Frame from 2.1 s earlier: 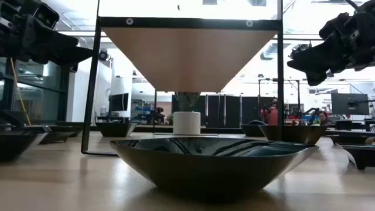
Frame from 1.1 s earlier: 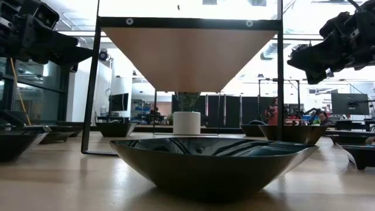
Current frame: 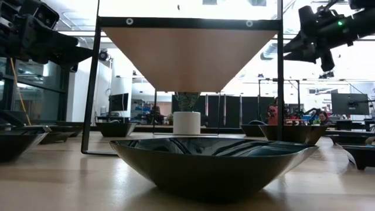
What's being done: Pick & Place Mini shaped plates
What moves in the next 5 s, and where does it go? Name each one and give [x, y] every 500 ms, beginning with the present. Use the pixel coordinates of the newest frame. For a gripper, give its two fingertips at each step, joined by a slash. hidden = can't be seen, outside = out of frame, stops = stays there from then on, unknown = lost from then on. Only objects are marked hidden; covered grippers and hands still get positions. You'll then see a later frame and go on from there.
robot's right gripper: [278, 52]/[282, 57] [266, 53]/[272, 58] [268, 95]/[276, 97] [265, 117]/[272, 118] [264, 119]/[271, 121] [265, 119]/[273, 121] [264, 122]/[271, 124] [264, 128]/[272, 130] [264, 127]/[269, 127] [266, 127]/[267, 127] [267, 125]/[267, 125]

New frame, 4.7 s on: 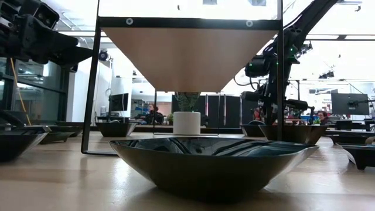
small black square dish: [256, 130] [258, 126] [263, 106] [260, 90] [250, 81] hidden hidden hidden hidden hidden hidden
robot's right gripper: [266, 127]/[266, 127] [268, 118]/[268, 118] [275, 97]/[275, 97] [272, 85]/[272, 85] [258, 75]/[258, 75] [244, 48]/[244, 48] [214, 53]/[214, 53] [206, 68]/[206, 68] [205, 68]/[205, 69] [203, 67]/[207, 69] [217, 57]/[221, 60]

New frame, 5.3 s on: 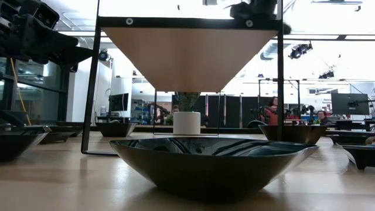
robot's right gripper: [251, 52]/[255, 54] [264, 39]/[267, 40] [286, 60]/[288, 61] [287, 93]/[289, 94] [287, 115]/[290, 115] [284, 126]/[287, 125] [281, 127]/[287, 126] [283, 132]/[290, 130] [284, 132]/[289, 131] [286, 135]/[288, 134] [287, 135]/[288, 134]

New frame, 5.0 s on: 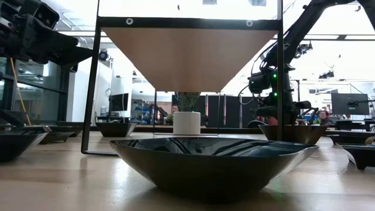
mini black square plate: hidden hidden hidden [283, 80] [267, 67] [251, 61] hidden hidden hidden hidden hidden
robot's right gripper: [287, 135]/[288, 134] [285, 125]/[285, 125] [283, 105]/[284, 105] [282, 75]/[283, 75] [262, 61]/[262, 61] [235, 42]/[235, 42] [207, 42]/[207, 42] [201, 58]/[201, 58] [200, 59]/[200, 59] [200, 58]/[199, 58] [202, 56]/[201, 56]

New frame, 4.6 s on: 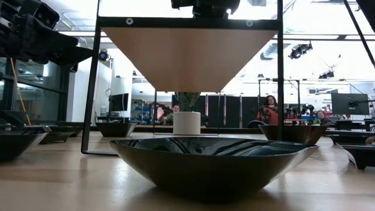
robot's right gripper: [200, 58]/[199, 58] [204, 53]/[203, 53] [237, 38]/[238, 39] [272, 49]/[275, 51] [330, 83]/[334, 84] [343, 122]/[347, 121] [340, 131]/[344, 130] [341, 133]/[343, 132] [342, 135]/[344, 133] [345, 139]/[347, 137] [343, 141]/[346, 139]

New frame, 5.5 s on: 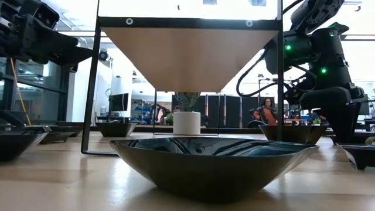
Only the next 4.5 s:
mini black square plate: [349, 140] [350, 137] [352, 134] [338, 107] [324, 80] [306, 57] [281, 48] hidden hidden hidden
robot's right gripper: [343, 144]/[346, 141] [345, 142]/[345, 142] [347, 136]/[347, 136] [343, 109]/[343, 109] [333, 76]/[333, 76] [300, 49]/[300, 49] [269, 37]/[269, 37] [223, 31]/[223, 31] [207, 45]/[207, 45] [202, 49]/[202, 49]

